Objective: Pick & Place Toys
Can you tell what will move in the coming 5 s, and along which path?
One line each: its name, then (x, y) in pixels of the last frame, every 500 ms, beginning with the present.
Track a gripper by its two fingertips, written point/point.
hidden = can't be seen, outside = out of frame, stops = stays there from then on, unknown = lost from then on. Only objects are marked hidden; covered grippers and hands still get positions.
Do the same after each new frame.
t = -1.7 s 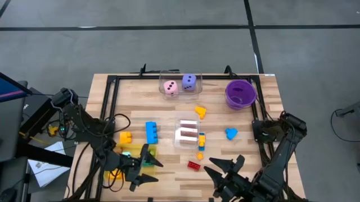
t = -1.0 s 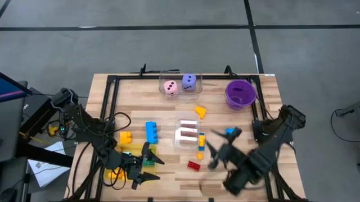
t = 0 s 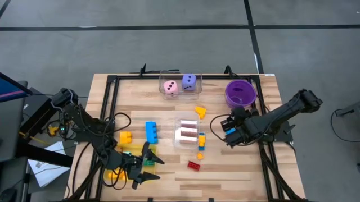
robot's right gripper: (229, 114)/(237, 111) (224, 120)/(231, 116) (212, 137)/(215, 130) (205, 154)/(205, 146) (201, 161)/(201, 153) (199, 160)/(200, 152) (200, 161)/(200, 153) (200, 161)/(200, 153) (198, 160)/(198, 152) (198, 159)/(198, 153) (199, 163)/(200, 157)

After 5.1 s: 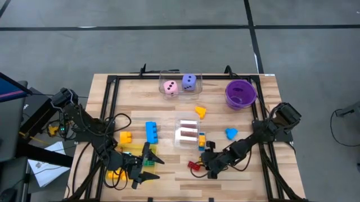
small yellow block: (202, 163) (197, 168) (195, 168) (193, 168) (192, 167) (192, 167) (192, 167) (191, 165) (179, 161) (156, 157) (138, 161)
robot's left gripper: (164, 164)/(160, 177) (168, 159)/(164, 172) (181, 160)/(177, 170) (191, 165)/(186, 172) (193, 165)/(190, 171) (194, 166)/(191, 170) (193, 167)/(191, 170) (192, 167)/(191, 170) (185, 159)/(184, 161) (155, 160)/(153, 164) (140, 159)/(139, 163)
robot's right gripper: (200, 164)/(200, 158) (196, 174)/(194, 167) (194, 173)/(192, 166) (191, 171)/(190, 163) (191, 170)/(190, 163) (191, 170)/(190, 163) (191, 170)/(190, 163) (192, 174)/(191, 163) stops

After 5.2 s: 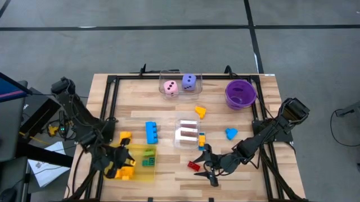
small yellow block: (132, 163) (128, 165) (125, 166) (125, 167) (122, 168) (121, 168) (121, 168) (121, 168) hidden (121, 168) hidden
robot's left gripper: (135, 162)/(133, 166) (131, 164)/(129, 167) (128, 166)/(127, 170) (128, 166)/(127, 170) (129, 165)/(127, 170) (129, 166)/(127, 172) (131, 172)/(127, 179) (138, 163)/(134, 171) (132, 159)/(128, 172) (141, 166)/(135, 184) (141, 165)/(135, 184)
robot's right gripper: (194, 174)/(193, 163) (195, 175)/(193, 164) (195, 174)/(193, 164) (195, 175)/(193, 164) (195, 175)/(193, 164) (195, 175)/(193, 164) (195, 175)/(193, 164) (195, 174)/(193, 164) (193, 165)/(194, 156) (206, 141)/(210, 133) (221, 130)/(228, 125)

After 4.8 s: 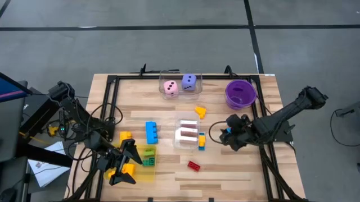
small blue block: (231, 134) hidden hidden hidden hidden hidden hidden hidden hidden hidden (192, 167)
robot's left gripper: (141, 165)/(135, 184) (142, 164)/(136, 183) (142, 164)/(136, 183) (142, 164)/(136, 183) (142, 164)/(136, 183) (143, 164)/(137, 182) (143, 164)/(137, 182) (143, 164)/(137, 182) (145, 160)/(140, 179) (154, 150)/(150, 169) (163, 149)/(158, 166)
robot's right gripper: (220, 130)/(227, 124) (223, 131)/(230, 126) (223, 132)/(230, 127) (222, 133)/(229, 127) (224, 132)/(230, 126) (226, 134)/(231, 128) (228, 135)/(231, 131) (226, 137)/(229, 134) (215, 139)/(218, 136) (201, 142)/(203, 138) (188, 163)/(188, 157)

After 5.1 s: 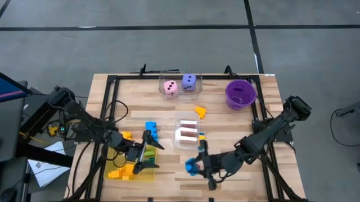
small blue block: (192, 167) (182, 168) (179, 167) (176, 160) (174, 157) (172, 154) (171, 154) (172, 155) (172, 155) (168, 154) (158, 153)
robot's left gripper: (164, 149)/(160, 166) (172, 152)/(164, 169) (174, 150)/(166, 168) (174, 151)/(166, 168) (174, 150)/(165, 168) (174, 149)/(167, 165) (174, 150)/(169, 159) (173, 152)/(170, 158) (173, 152)/(170, 159) (172, 152)/(169, 158) (158, 151)/(155, 157)
robot's right gripper: (187, 170)/(186, 164) (178, 174)/(176, 168) (176, 172)/(174, 166) (173, 164)/(171, 158) (171, 160)/(169, 155) (170, 155)/(167, 149) (170, 155)/(168, 150) (170, 158)/(167, 150) (179, 158)/(176, 147) (193, 163)/(193, 151) (209, 154)/(212, 142)

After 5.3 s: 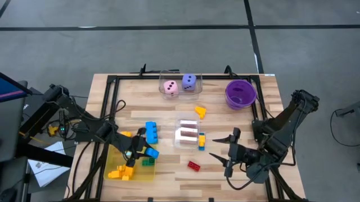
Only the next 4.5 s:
small yellow block: (121, 168) (121, 168) (121, 168) (121, 168) (121, 168) (121, 168) (120, 168) (115, 168) stops
small blue block: (151, 153) (147, 150) (144, 162) (143, 167) (145, 169) (144, 167) (142, 164) stops
robot's left gripper: (153, 150)/(152, 156) (148, 148)/(147, 154) (140, 163)/(138, 168) (145, 169)/(144, 174) (146, 170)/(144, 175) (143, 164)/(142, 169) (139, 160)/(138, 166) (139, 158)/(138, 164) (139, 156)/(137, 165) (138, 153)/(136, 163)

